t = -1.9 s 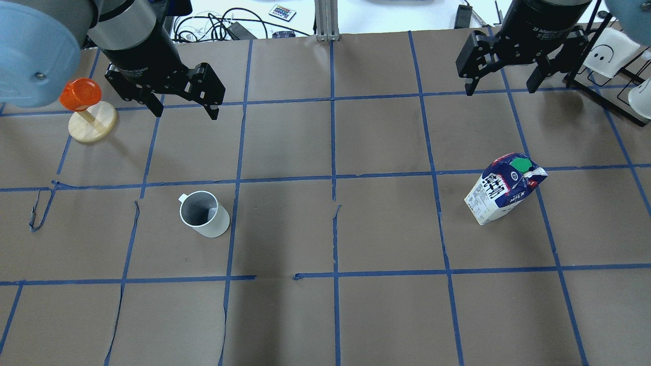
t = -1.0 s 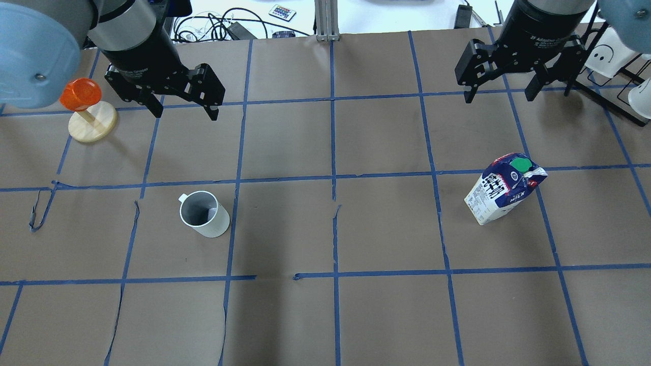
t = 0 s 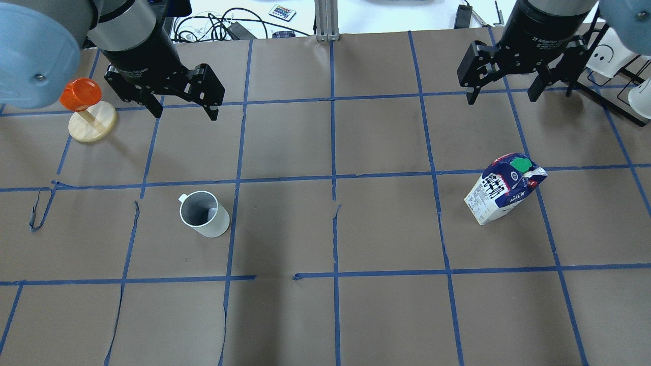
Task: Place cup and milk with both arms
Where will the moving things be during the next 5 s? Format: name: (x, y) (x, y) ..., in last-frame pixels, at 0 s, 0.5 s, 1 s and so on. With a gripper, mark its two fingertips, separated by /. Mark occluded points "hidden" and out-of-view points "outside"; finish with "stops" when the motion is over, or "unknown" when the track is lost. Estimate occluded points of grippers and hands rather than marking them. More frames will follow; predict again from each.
white mug: (204, 213) (204, 213) (204, 213) (204, 213) (204, 213) (204, 213) (202, 212) (199, 203) (195, 183) (193, 169) (218, 173)
robot's left gripper: (163, 115)/(214, 116) (163, 115)/(214, 117) (164, 122)/(214, 123) (164, 153)/(210, 151) (182, 195)/(223, 182) (195, 208)/(231, 193) (209, 210)/(224, 204) (214, 195)/(216, 194) (210, 172)/(212, 172) (208, 159)/(209, 158) (226, 158)/(228, 158)
robot's right gripper: (472, 100)/(528, 98) (473, 102)/(529, 99) (493, 104)/(551, 99) (537, 108)/(593, 100) (530, 129)/(577, 118) (505, 156)/(543, 141) (498, 178)/(531, 160) (498, 182)/(531, 164) (498, 186)/(528, 169) (501, 184)/(524, 171) (504, 170)/(523, 161)

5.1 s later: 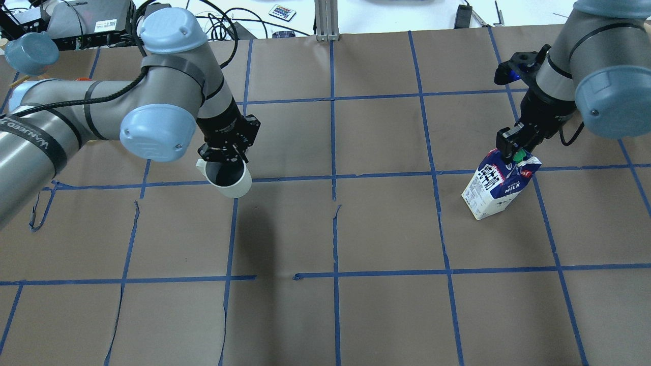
white mug: (227, 175) (285, 190) (314, 182) (330, 181) stops
blue and white milk carton: (499, 183) (496, 179) (489, 169) (467, 159) (435, 152) (408, 147) (389, 153) (381, 158) (378, 155) stops
robot's left gripper: (242, 162)/(243, 161) (298, 175)/(299, 174) (327, 160)/(328, 158) (341, 165)/(342, 163) (333, 168)/(347, 149) (285, 142)/(312, 113) (226, 128)/(266, 108) (180, 118)/(229, 106) (170, 133)/(220, 127) stops
robot's right gripper: (505, 162)/(523, 155) (506, 160)/(523, 154) (501, 147)/(520, 143) (476, 135)/(495, 134) (441, 128)/(460, 129) (408, 123)/(427, 124) (388, 130)/(407, 130) (379, 137)/(398, 136) (375, 135)/(394, 134) (365, 127)/(403, 125) (388, 107)/(434, 107)

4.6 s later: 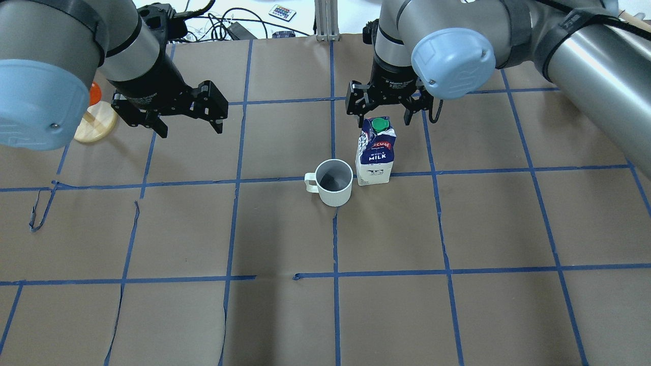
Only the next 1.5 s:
robot's right gripper: (364, 124)/(406, 122) (397, 103)/(444, 104) (443, 86)/(495, 91) (453, 89)/(508, 93)

